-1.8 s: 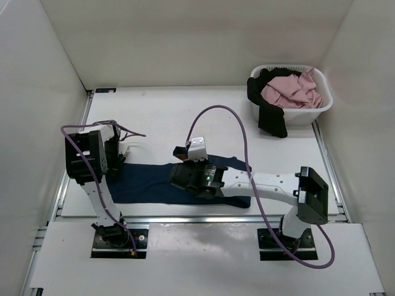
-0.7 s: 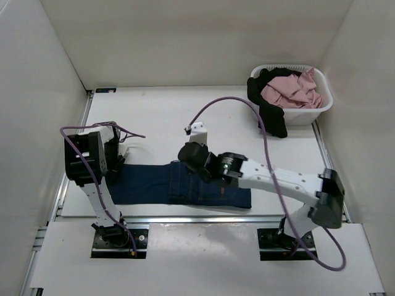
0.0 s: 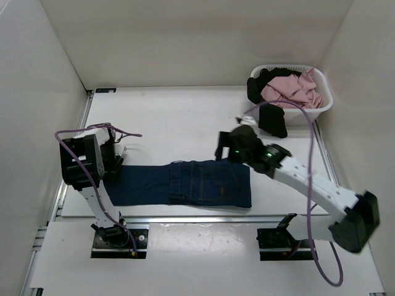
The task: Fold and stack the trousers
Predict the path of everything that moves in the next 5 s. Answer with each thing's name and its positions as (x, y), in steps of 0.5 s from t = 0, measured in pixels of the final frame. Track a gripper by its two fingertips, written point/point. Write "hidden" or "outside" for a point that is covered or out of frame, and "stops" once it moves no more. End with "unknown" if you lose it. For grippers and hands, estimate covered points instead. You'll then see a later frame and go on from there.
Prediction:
dark blue denim trousers: (180, 184) (181, 184) (186, 184) (215, 179) (223, 177) (212, 178) (204, 179) (204, 179) (202, 179) (200, 181) (199, 182)
robot's left gripper: (103, 183)/(112, 185) (104, 182)/(113, 183) (104, 180)/(113, 182) (102, 169)/(112, 171) (101, 170)/(110, 171) (100, 170)/(110, 172) (101, 166)/(111, 168) (169, 129)/(177, 140) (186, 160)/(187, 162) (169, 156)/(169, 156) (151, 146)/(161, 153)
robot's right gripper: (216, 154)/(237, 155) (238, 187)/(254, 193) (246, 189)/(246, 189) (285, 144)/(285, 144) (218, 168)/(218, 168) (181, 173)/(181, 173) (159, 185)/(173, 174) (221, 172)/(238, 170) (234, 186)/(248, 189) (234, 192)/(235, 192) (231, 192)/(245, 194)

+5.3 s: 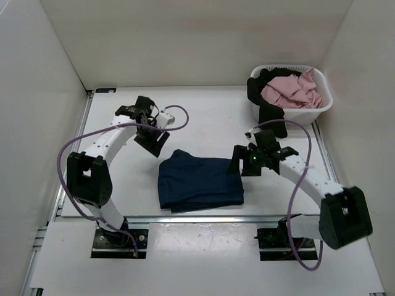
dark blue denim trousers: (199, 182) (198, 176) (196, 155) (196, 152) (197, 152) (199, 154) stops
robot's left gripper: (149, 149)/(159, 156) (163, 164)/(163, 164) (159, 135)/(166, 139) (149, 157)/(159, 161) (158, 159)/(165, 161) (155, 172)/(155, 172) (164, 141)/(165, 142) (168, 171)/(169, 171) (165, 161)/(170, 165) (107, 111)/(128, 120) (69, 175)/(92, 171)
robot's right gripper: (227, 172)/(241, 174) (235, 168)/(235, 168) (231, 142)/(235, 146) (229, 162)/(238, 170) (230, 170)/(231, 171) (233, 172)/(233, 172) (242, 162)/(249, 165) (225, 168)/(225, 168) (228, 168)/(229, 168) (255, 132)/(273, 141) (287, 139)/(308, 151)

